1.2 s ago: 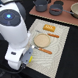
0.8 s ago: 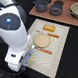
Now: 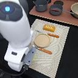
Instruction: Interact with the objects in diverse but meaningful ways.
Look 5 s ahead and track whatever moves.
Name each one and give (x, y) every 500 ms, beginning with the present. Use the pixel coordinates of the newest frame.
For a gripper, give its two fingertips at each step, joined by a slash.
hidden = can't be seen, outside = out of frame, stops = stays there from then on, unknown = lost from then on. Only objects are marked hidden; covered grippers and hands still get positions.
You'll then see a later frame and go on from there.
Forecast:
yellow butter box: (27, 56) (30, 43) (31, 31) (32, 20) (31, 15) (29, 17) (27, 19) (28, 19) (31, 20) (33, 22) (33, 25)
gripper: (26, 57)/(28, 52) (27, 45)/(30, 40) (30, 31)/(32, 27) (33, 20)/(34, 16) (33, 15)/(33, 12) (30, 18)/(31, 15) (26, 20)/(27, 17) (28, 20)/(29, 17) (30, 20)/(32, 18) (33, 23)/(34, 20) (32, 25)/(34, 21)

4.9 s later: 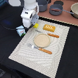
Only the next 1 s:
gripper: (33, 24)/(34, 22) (32, 25)/(36, 19) (33, 20)/(37, 14)

